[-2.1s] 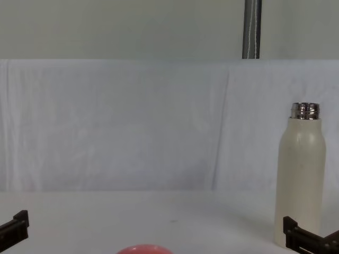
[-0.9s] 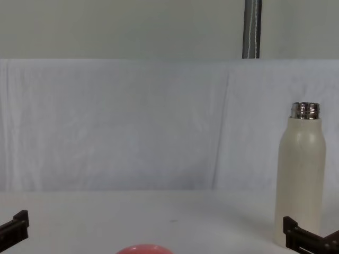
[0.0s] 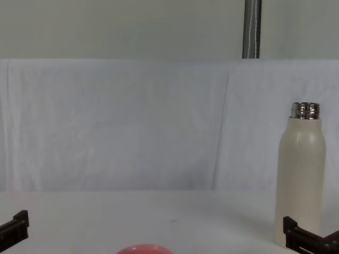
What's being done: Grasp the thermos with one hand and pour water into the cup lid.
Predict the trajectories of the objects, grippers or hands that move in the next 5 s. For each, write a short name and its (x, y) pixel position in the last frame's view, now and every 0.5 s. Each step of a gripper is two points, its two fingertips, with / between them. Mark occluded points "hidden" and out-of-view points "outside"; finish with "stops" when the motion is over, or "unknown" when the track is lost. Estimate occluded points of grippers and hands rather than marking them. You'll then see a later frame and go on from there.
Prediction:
right gripper: (286, 224)/(338, 219) (286, 224)/(338, 219) (286, 224)/(338, 219) (286, 224)/(338, 219) (291, 224)/(338, 218) (311, 216)/(338, 211) (316, 195)/(338, 190) (304, 184)/(338, 178) (292, 179)/(337, 173) (291, 184)/(335, 179) (290, 188)/(333, 184)

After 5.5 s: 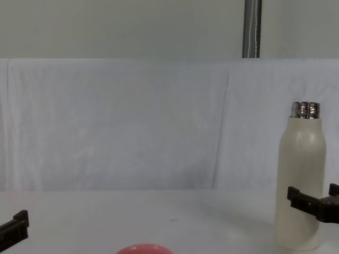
cream thermos bottle: (300, 181) (302, 180) (302, 180) (300, 179) (298, 179) (299, 179) (299, 179) (302, 177) (307, 171) (315, 164) (331, 155)
right gripper: (290, 193)/(331, 189) (286, 196)/(328, 193) (282, 199)/(324, 195) (277, 196)/(319, 194) (272, 194)/(314, 192) (272, 195)/(314, 193) (273, 195)/(314, 193) (275, 193)/(316, 190) (280, 187)/(322, 185) (288, 181)/(329, 178) (306, 175)/(338, 171)

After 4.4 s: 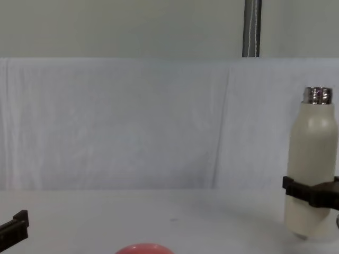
cream thermos bottle: (312, 166) (328, 156) (338, 153) (333, 153) (320, 155) (297, 163) (270, 174) (251, 185) (243, 189) (236, 186) (229, 186)
right gripper: (284, 183)/(327, 180) (304, 175)/(338, 171) (316, 175)/(338, 170) (309, 179)/(338, 169) (298, 185)/(337, 170) (279, 198)/(323, 171) (259, 213)/(296, 169) (246, 221)/(274, 169) (243, 221)/(263, 166) (237, 216)/(255, 162) (233, 215)/(248, 160)

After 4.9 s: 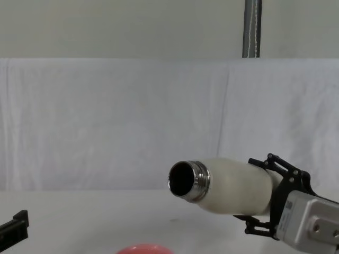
cream thermos bottle: (230, 186) (222, 187) (216, 194) (212, 204) (210, 209) (209, 210) (209, 208) stops
right gripper: (233, 215)/(249, 161) (231, 214)/(243, 159) (228, 218)/(238, 163) (225, 226)/(232, 169) (224, 228)/(229, 172) (225, 226)/(228, 171) (225, 224)/(228, 170) stops

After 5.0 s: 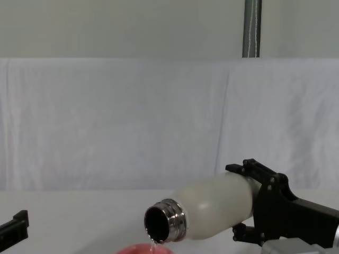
cream thermos bottle: (207, 207) (207, 207) (208, 207) (208, 207) (208, 207) (208, 207) (209, 209) (209, 210) (210, 203) (221, 179) (260, 144)
right gripper: (224, 223)/(226, 168) (224, 223)/(226, 168) (224, 222)/(227, 167) (224, 222)/(227, 167) (224, 222)/(227, 167) (224, 223)/(227, 167) (224, 224)/(227, 169) (225, 224)/(227, 169) (225, 222)/(229, 166) (223, 206)/(241, 154) (247, 176)/(283, 142)

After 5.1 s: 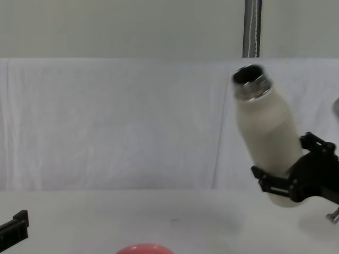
cream thermos bottle: (270, 137) (307, 139) (330, 159) (338, 174) (332, 171) (314, 170) (299, 176) (290, 180) stops
right gripper: (253, 169)/(292, 140) (282, 167)/(327, 155) (305, 175)/(338, 176) (313, 187)/(338, 190) (305, 185)/(338, 186) (285, 184)/(327, 184) (271, 190)/(313, 190) (263, 195)/(306, 195) stops

